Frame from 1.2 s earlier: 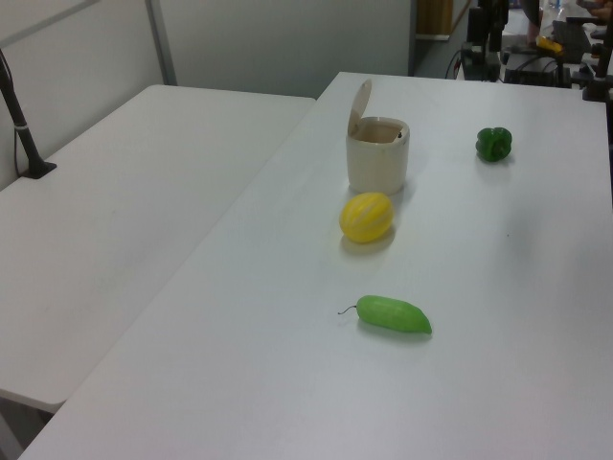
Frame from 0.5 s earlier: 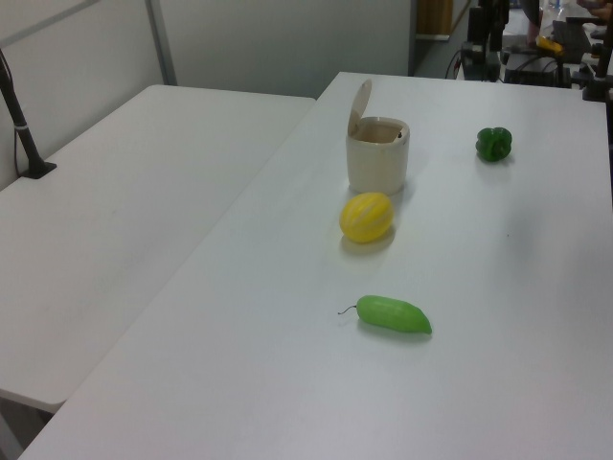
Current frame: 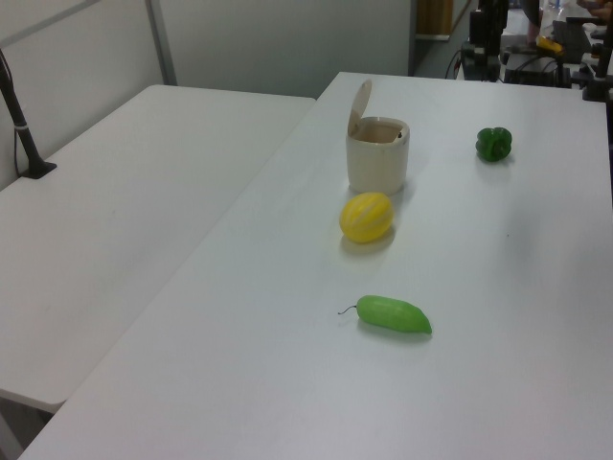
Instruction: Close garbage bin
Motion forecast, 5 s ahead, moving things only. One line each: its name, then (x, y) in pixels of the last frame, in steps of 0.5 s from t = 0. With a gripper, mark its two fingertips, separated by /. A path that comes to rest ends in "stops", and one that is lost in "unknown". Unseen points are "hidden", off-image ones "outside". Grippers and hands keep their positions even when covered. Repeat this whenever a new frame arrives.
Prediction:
robot gripper: (479, 55)/(479, 52) (480, 52)/(480, 49) (460, 50)/(461, 47) (435, 63)/(436, 61) (418, 73)/(419, 70) (401, 88)/(402, 85) (393, 77)/(394, 74) (374, 49)/(375, 46) (352, 66)/(353, 63) (350, 75)/(351, 72) (363, 90)/(364, 87)

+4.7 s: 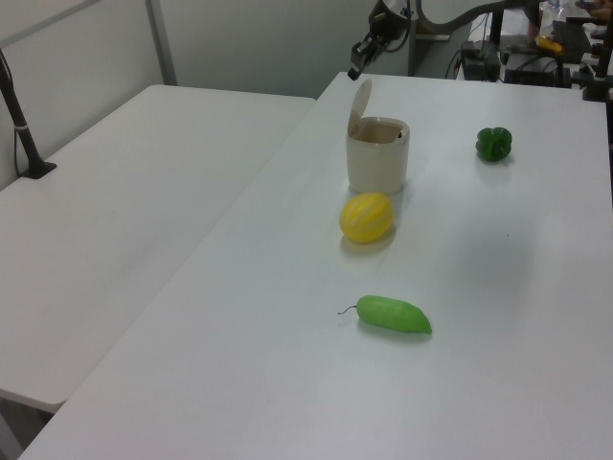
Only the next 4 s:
cream garbage bin lid: (360, 106) (368, 115) (375, 123) (377, 129) stops
robot gripper: (351, 78)/(352, 75) (370, 98)/(372, 95) (386, 117)/(388, 114) (389, 127)/(390, 124) (389, 130)/(389, 127) (393, 123)/(394, 120) (435, 96)/(435, 93) (477, 86)/(477, 83) (490, 79)/(490, 76)

